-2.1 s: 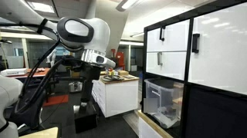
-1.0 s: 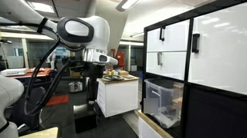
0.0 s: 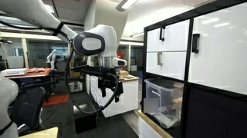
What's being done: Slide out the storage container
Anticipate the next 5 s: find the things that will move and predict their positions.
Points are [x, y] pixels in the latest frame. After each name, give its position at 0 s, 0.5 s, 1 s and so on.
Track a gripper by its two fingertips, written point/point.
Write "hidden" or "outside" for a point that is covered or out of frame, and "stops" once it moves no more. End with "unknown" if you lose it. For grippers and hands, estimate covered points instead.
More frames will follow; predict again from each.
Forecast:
gripper: [117, 102]/[105, 97] [121, 99]/[108, 96] [121, 99]/[108, 96] [121, 99]/[108, 96] [121, 99]/[108, 96] [127, 96]/[114, 95] [136, 90]/[123, 92] [141, 87]/[128, 91] [146, 85]/[135, 90] [149, 83]/[139, 89] [152, 82]/[142, 88]

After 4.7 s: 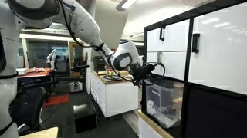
clear plastic storage container: [170, 101] [170, 101] [170, 101] [170, 101] [170, 101] [169, 101] [167, 103] [161, 105] [157, 107] stops
gripper: [150, 82]/[140, 88] [152, 83]/[142, 89] [153, 84]/[144, 90] [154, 83]/[146, 89] [154, 86]/[147, 92] [154, 86]/[151, 89] [151, 87]/[148, 89] [143, 89]/[140, 91] [139, 89]/[134, 93] [137, 84]/[128, 91] [131, 82]/[120, 87]

